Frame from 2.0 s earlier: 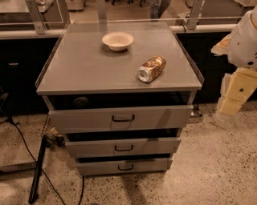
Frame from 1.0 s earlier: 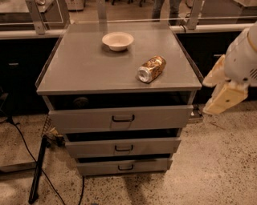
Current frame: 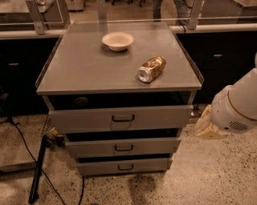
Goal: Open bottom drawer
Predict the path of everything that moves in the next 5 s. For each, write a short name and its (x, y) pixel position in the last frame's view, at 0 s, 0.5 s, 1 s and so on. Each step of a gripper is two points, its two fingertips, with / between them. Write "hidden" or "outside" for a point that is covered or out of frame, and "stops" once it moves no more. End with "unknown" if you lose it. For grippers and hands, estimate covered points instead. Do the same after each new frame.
white robot gripper with yellow fingers: (194, 129)/(196, 136) (190, 142)/(191, 147) (181, 155)/(182, 160) (173, 165)/(174, 170) (171, 167)/(171, 171) (163, 171)/(163, 175) (155, 175)/(155, 179) (154, 176)/(155, 180) (153, 176)/(153, 181) (151, 177)/(151, 181) (151, 176)/(151, 180)

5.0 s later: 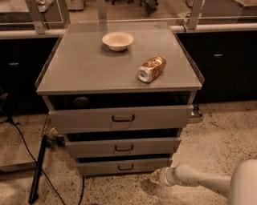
white robot gripper with yellow fingers: (151, 176)/(151, 180) (151, 175)/(151, 181) (153, 172)/(153, 186) (154, 165)/(154, 190) (155, 158)/(155, 194) (153, 157)/(152, 191) (150, 155)/(149, 187) (147, 156)/(146, 186) stops

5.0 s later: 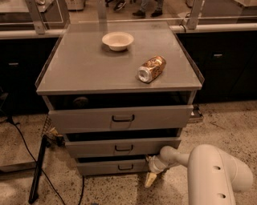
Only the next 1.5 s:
gray drawer with black handle: (124, 165) (125, 166) (125, 169) (125, 172)
white robot gripper with yellow fingers: (146, 157)/(146, 187) (146, 158)/(148, 189) (147, 159)/(150, 192) (149, 164)/(153, 197)

